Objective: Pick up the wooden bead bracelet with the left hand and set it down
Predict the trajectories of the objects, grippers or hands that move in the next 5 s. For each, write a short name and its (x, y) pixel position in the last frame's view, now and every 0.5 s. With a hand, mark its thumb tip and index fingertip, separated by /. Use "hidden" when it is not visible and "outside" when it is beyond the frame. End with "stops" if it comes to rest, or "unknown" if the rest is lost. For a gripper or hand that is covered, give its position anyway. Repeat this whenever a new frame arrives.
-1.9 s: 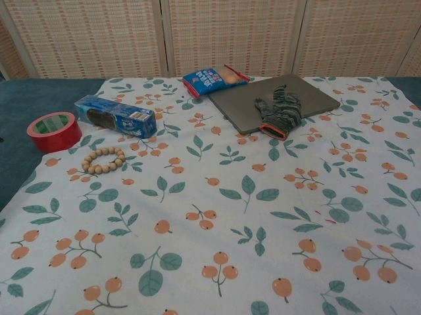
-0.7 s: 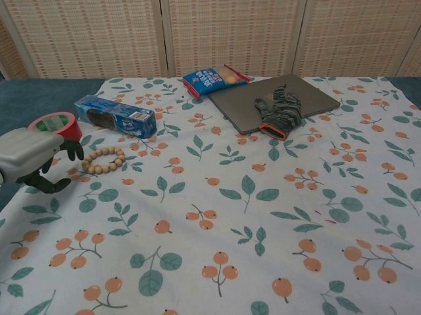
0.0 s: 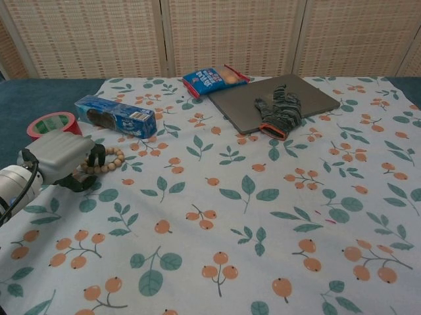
wooden bead bracelet: (103, 160) (87, 159) (90, 142) (103, 133) (113, 122) (115, 126) (114, 133) (120, 136) (118, 142) (116, 144) (120, 152)
left robot hand: (96, 177)/(101, 165) (93, 167)/(97, 158) (97, 134)/(99, 127) (100, 121)/(108, 125) (108, 101)/(115, 113) (113, 100)/(116, 117) (110, 114)/(115, 125) (115, 104)/(125, 127) (112, 121)/(130, 136) (109, 123)/(125, 138) (117, 133)/(129, 145)

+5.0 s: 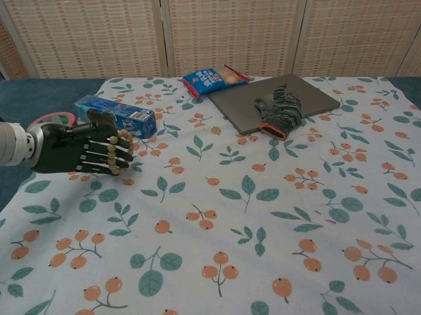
wooden bead bracelet: (120, 152) (116, 150) (118, 153) (119, 154) (120, 157) (121, 156) (119, 150) (118, 155) (119, 157) (121, 161) (114, 150)
left robot hand: (117, 133)/(129, 145) (115, 136)/(121, 142) (117, 137)/(125, 147) (111, 139)/(127, 149) (108, 149)/(129, 154) (116, 148)/(131, 152) (122, 141)/(125, 144) (120, 140)/(123, 146) (119, 145)/(124, 150) (122, 150)/(127, 156) (116, 144)/(120, 147)

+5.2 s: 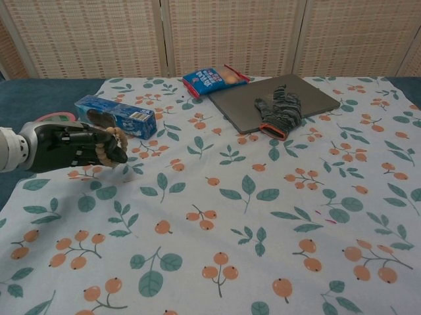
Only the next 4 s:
wooden bead bracelet: (112, 146) (116, 152) (114, 158) (98, 136) (107, 176) (110, 179) (115, 176) (127, 174) (131, 174)
left robot hand: (113, 142)/(117, 144) (115, 145)/(118, 145) (112, 152)/(116, 150) (101, 140)/(104, 132) (106, 187)/(114, 177) (110, 196)/(121, 178) (116, 189)/(128, 172) (125, 173)/(132, 160) (126, 175)/(134, 152)

